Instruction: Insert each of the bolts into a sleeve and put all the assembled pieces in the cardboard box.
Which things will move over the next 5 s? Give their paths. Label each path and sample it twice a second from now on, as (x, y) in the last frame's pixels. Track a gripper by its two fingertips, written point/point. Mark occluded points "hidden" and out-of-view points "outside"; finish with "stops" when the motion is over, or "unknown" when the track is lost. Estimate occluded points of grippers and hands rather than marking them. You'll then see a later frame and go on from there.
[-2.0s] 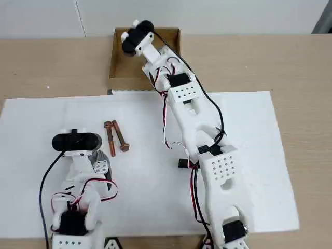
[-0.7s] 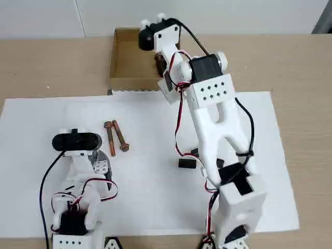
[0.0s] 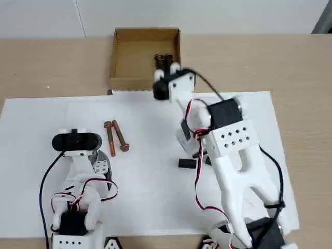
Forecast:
left gripper: (93, 142)/(99, 142) (93, 142)/(99, 142) (93, 142)/(99, 142) (93, 142)/(99, 142) (93, 142)/(99, 142) (92, 142)/(97, 142) (90, 142)/(96, 142) (71, 143)/(81, 140) (60, 151)/(72, 142) (63, 156)/(71, 147) (67, 158)/(76, 147)
right gripper: (191, 136)/(202, 130) (187, 162)/(194, 147) (185, 168)/(188, 154) (185, 168)/(188, 156) (186, 168)/(188, 159) (203, 162)/(207, 154) (220, 155)/(227, 149) (232, 150)/(241, 145) (239, 149)/(248, 145) (242, 151)/(251, 147) (242, 156)/(251, 153)

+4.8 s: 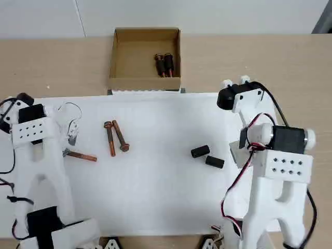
copper bolt: (79, 155) (79, 155) (79, 156) (79, 158) (78, 161) (77, 146) (87, 132) (112, 127) (122, 128) (131, 129) (141, 130)
left gripper: (64, 156)/(73, 145) (71, 161)/(80, 150) (69, 163)/(76, 152) (68, 162)/(74, 153) (69, 162)/(75, 154) (68, 145)/(74, 138) (79, 129)/(86, 124) (107, 121)/(116, 119) (115, 122)/(125, 119) (122, 123)/(133, 119) (130, 124)/(142, 119)
right gripper: (242, 151)/(251, 147) (241, 164)/(251, 160) (241, 167)/(251, 164) (241, 168)/(251, 164) (241, 168)/(251, 164) (243, 167)/(253, 163) (244, 164)/(255, 161) (243, 160)/(254, 156) (216, 159)/(227, 154) (190, 157)/(200, 151) (163, 156)/(172, 148)

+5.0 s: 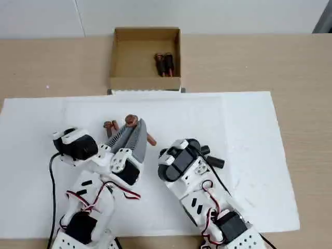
copper bolt: (141, 130) (144, 133) (147, 136) (155, 146) (161, 154) (167, 152) (180, 141) (192, 129) (200, 122) hidden hidden
left gripper: (130, 124)/(142, 119) (134, 126)/(146, 122) (136, 129)/(148, 125) (145, 139)/(156, 135) (146, 140)/(163, 140) (136, 135)/(158, 138) (120, 137)/(136, 139) (104, 139)/(114, 140) (97, 140)/(103, 140) (100, 139)/(106, 139) (101, 139)/(107, 139)
right gripper: (163, 156)/(172, 148) (160, 156)/(169, 148) (158, 157)/(167, 148) (158, 155)/(166, 147) (157, 154)/(166, 146) (161, 150)/(170, 142) (173, 139)/(183, 132) (185, 128)/(195, 122) (182, 97)/(192, 92) (161, 59)/(171, 54) (152, 57)/(162, 52)

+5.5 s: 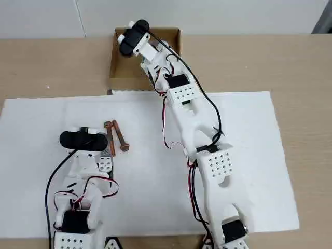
right gripper: (147, 57)/(158, 51) (156, 65)/(167, 60) (164, 73)/(176, 68) (177, 96)/(189, 91) (196, 142)/(209, 136) (203, 166)/(213, 155) (204, 168)/(212, 155) (207, 167)/(214, 154) (211, 166)/(215, 156) (214, 166)/(219, 157) (225, 163)/(231, 156)

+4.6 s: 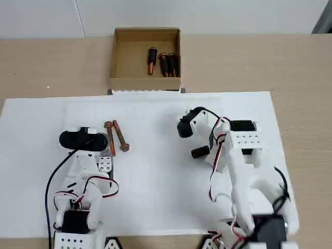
left gripper: (101, 139)/(107, 139) (99, 141)/(105, 141) (98, 144)/(104, 144) (96, 127)/(103, 127) (102, 121)/(113, 122) (104, 129)/(117, 130) (99, 129)/(112, 129) (102, 129)/(115, 130) (106, 130)/(118, 130) (106, 130)/(118, 131) (101, 130)/(113, 131)
right gripper: (215, 167)/(220, 158) (227, 162)/(233, 155) (239, 158)/(247, 153) stops

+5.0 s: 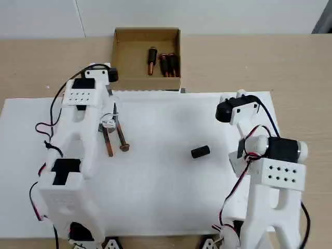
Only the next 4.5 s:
black sleeve: hidden hidden hidden hidden hidden hidden (176, 155) (173, 156) (166, 158) (163, 159)
copper bolt: (107, 139) (105, 139) (104, 140) (114, 137) (123, 130) (125, 131) (128, 135) (135, 137) (144, 140) (149, 144)
left gripper: (101, 130)/(113, 131) (100, 131)/(111, 132) (99, 133)/(109, 133) (110, 130)/(120, 130) (119, 123)/(129, 123) (119, 123)/(130, 122) (118, 128)/(130, 124) (123, 130)/(136, 126) (132, 132)/(145, 128) (136, 137)/(150, 133)
right gripper: (241, 159)/(249, 154) (241, 159)/(250, 154) (241, 158)/(250, 154) (245, 160)/(256, 156) (247, 155)/(258, 153) (227, 151)/(239, 148) (188, 154)/(199, 148) (167, 158)/(176, 150) (160, 160)/(169, 152) (156, 160)/(166, 152)

